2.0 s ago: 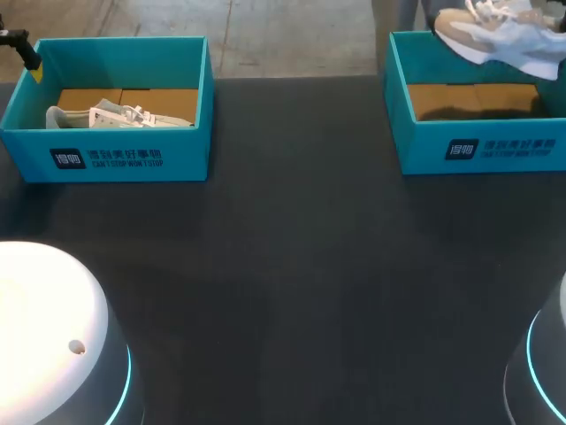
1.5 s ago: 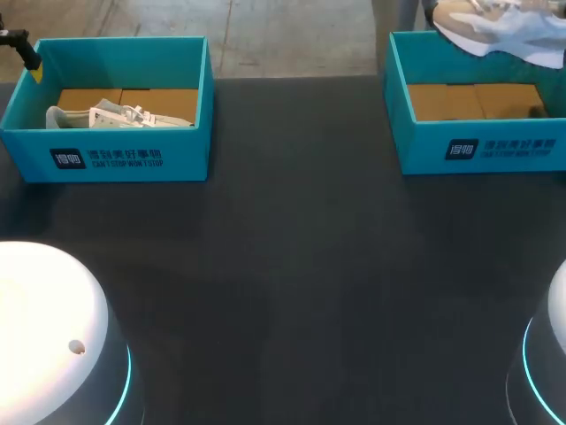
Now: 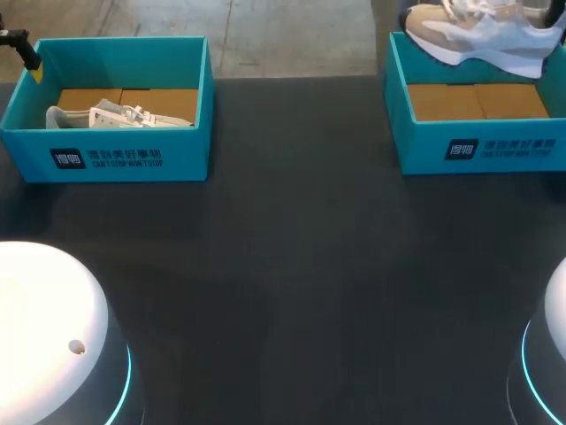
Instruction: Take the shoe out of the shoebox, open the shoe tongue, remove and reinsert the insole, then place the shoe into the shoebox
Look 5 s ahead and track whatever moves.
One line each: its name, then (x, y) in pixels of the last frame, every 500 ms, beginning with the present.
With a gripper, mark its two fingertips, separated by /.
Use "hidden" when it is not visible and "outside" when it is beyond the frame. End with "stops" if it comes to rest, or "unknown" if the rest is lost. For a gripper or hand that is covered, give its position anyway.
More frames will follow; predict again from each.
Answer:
beige and white sneaker: (485, 35) (457, 47) (424, 63) (390, 94) (356, 131) (321, 168) (302, 194) (298, 201) (294, 208) (297, 227) (305, 253)
robot's right gripper: (553, 43)/(561, 43) (531, 54)/(538, 54) (500, 72)/(507, 72) (473, 103)/(481, 103) (440, 137)/(448, 137) (415, 174)/(423, 174) (395, 199)/(403, 199) (394, 198)/(402, 198) (391, 201)/(399, 201) (380, 227)/(387, 227) (386, 244)/(393, 243)

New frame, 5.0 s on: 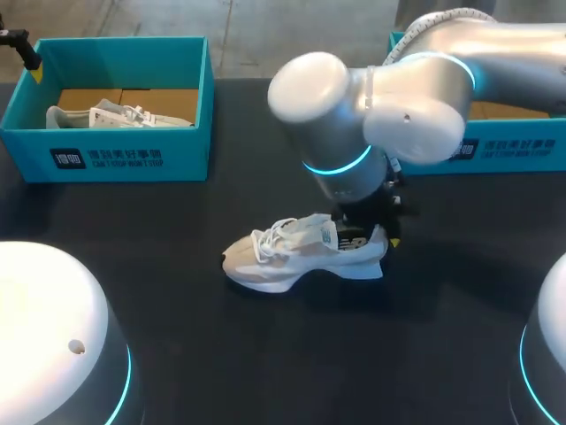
robot's right gripper: (386, 244)/(393, 243) (380, 246)/(387, 246) (373, 248)/(390, 248) (345, 230)/(392, 231) (311, 215)/(361, 212) (307, 217)/(354, 208) (310, 217)/(350, 196) (337, 222)/(359, 185) (381, 226)/(377, 183) (419, 238)/(415, 195) (434, 253)/(432, 211)

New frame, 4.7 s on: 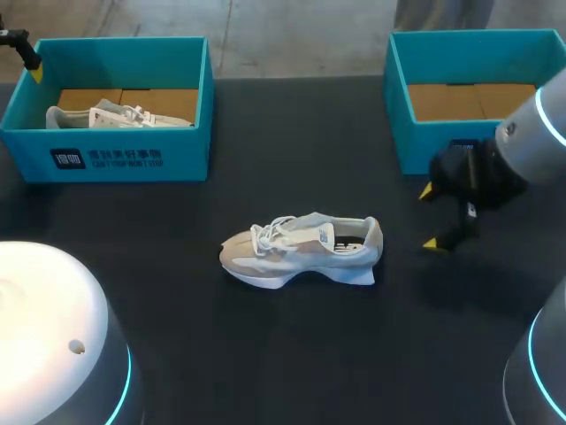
robot's right gripper: (428, 245)/(425, 202) (434, 253)/(432, 210) (434, 252)/(432, 210) (439, 253)/(436, 210) (444, 254)/(442, 212) (439, 256)/(434, 216) (437, 255)/(432, 215) (430, 260)/(425, 221) (406, 267)/(405, 229) (380, 267)/(382, 230) (364, 270)/(365, 232)

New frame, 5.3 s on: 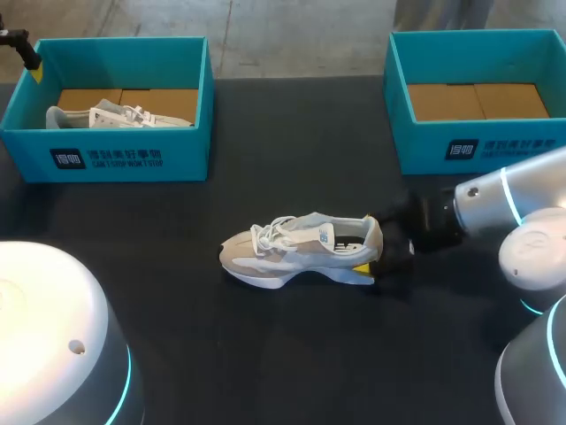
robot's left gripper: (36, 79)/outside (36, 79)/outside (36, 79)/outside (36, 79)/outside (41, 71)/outside (63, 62)/(18, 78) (65, 61)/(21, 78) (92, 51)/(59, 78) (118, 50)/(99, 83) (148, 56)/(145, 92) (165, 72)/(173, 106)

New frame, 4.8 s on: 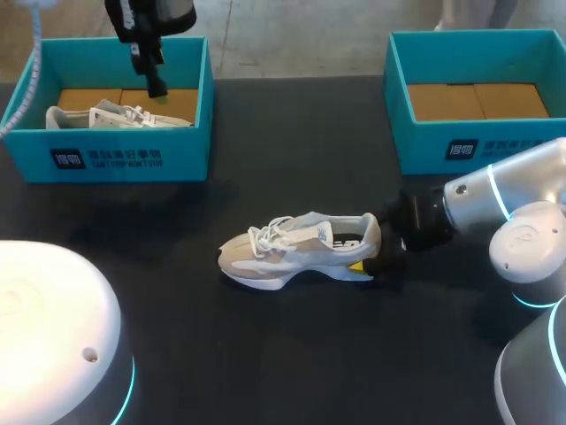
robot's left gripper: (159, 66)/(164, 101) (186, 86)/(193, 120) (196, 92)/(201, 127) (196, 92)/(201, 127) (204, 94)/(222, 126) (200, 126)/(234, 149) (221, 154)/(263, 173) (242, 176)/(288, 191) (273, 195)/(317, 212) (296, 204)/(339, 223) (299, 212)/(342, 229)

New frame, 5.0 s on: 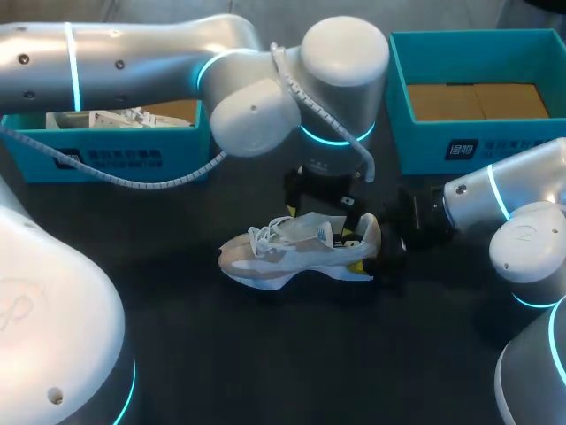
robot's left gripper: (299, 212)/(342, 229) (293, 220)/(337, 234) (286, 227)/(329, 240) (271, 227)/(316, 234) (277, 228)/(298, 230) (284, 224)/(294, 224) (284, 225)/(286, 225) (268, 221)/(270, 221) (234, 228)/(236, 228) (227, 237)/(229, 237) (218, 245)/(235, 246)

